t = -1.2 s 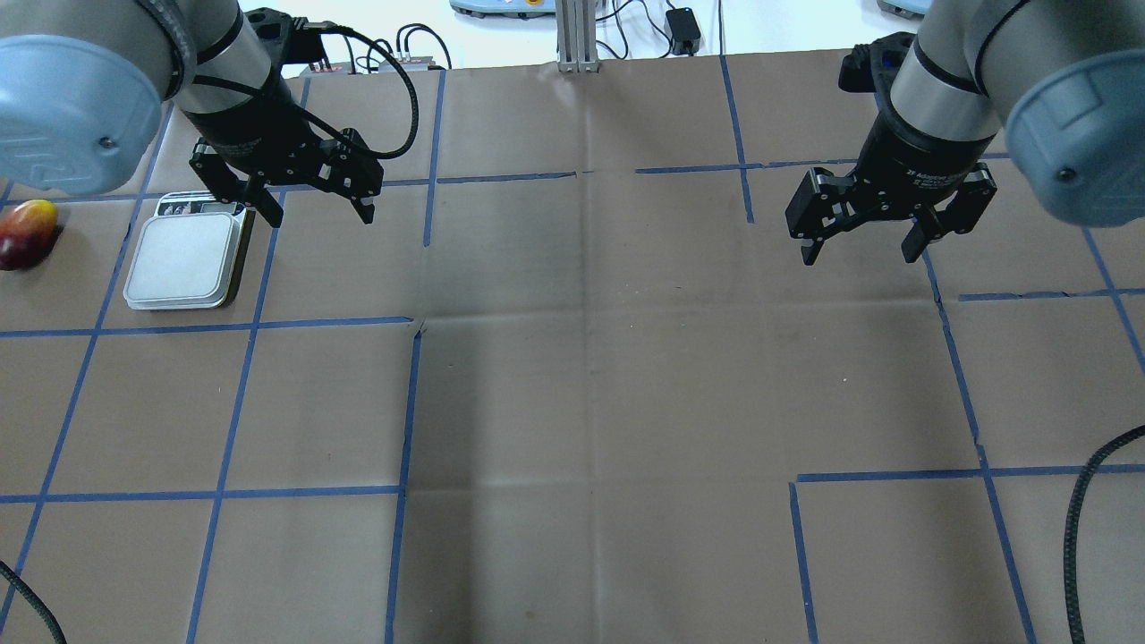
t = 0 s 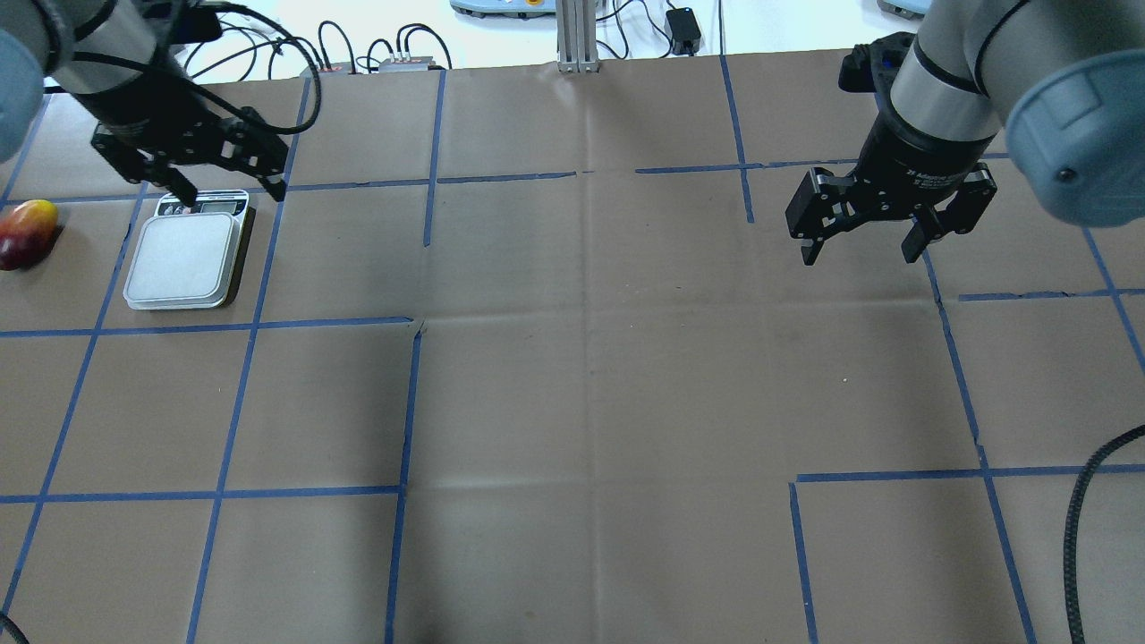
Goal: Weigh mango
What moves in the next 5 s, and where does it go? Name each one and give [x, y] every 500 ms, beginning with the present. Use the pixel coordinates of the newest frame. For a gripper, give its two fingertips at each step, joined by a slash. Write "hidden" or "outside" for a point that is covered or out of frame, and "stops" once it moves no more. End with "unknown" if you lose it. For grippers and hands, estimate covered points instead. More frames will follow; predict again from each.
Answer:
red-yellow mango: [23, 234] [23, 234] [23, 234] [23, 234] [22, 234] [17, 230] [12, 221] [38, 199] [127, 207] [174, 218] [174, 224]
robot's left gripper: [202, 211]/[287, 209] [7, 209]/[80, 213] outside outside [7, 221]/[50, 232] [13, 238]/[52, 247] [0, 229]/[31, 235] [18, 212]/[53, 213] [126, 219]/[166, 216] [171, 235]/[211, 231] [170, 245]/[210, 240]

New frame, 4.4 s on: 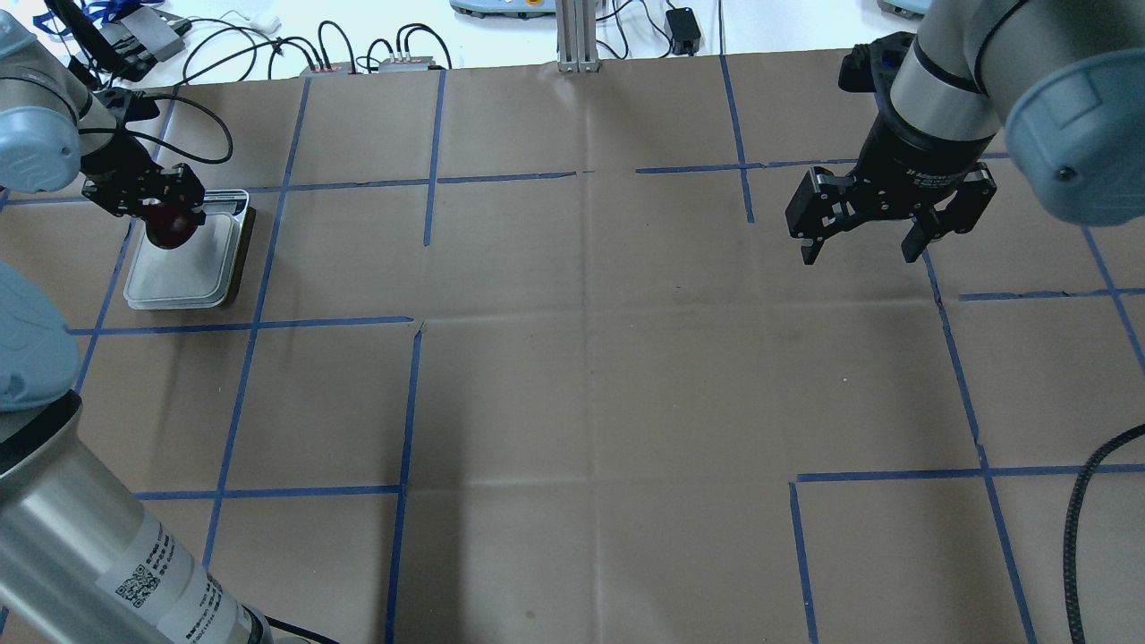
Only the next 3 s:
robot's left gripper: [166, 228]/[206, 224] [171, 244]/[212, 239] [147, 232]/[199, 227] [97, 192]/[169, 182] [155, 155]/[241, 139] [251, 198]/[341, 185] [276, 244]/[367, 234]

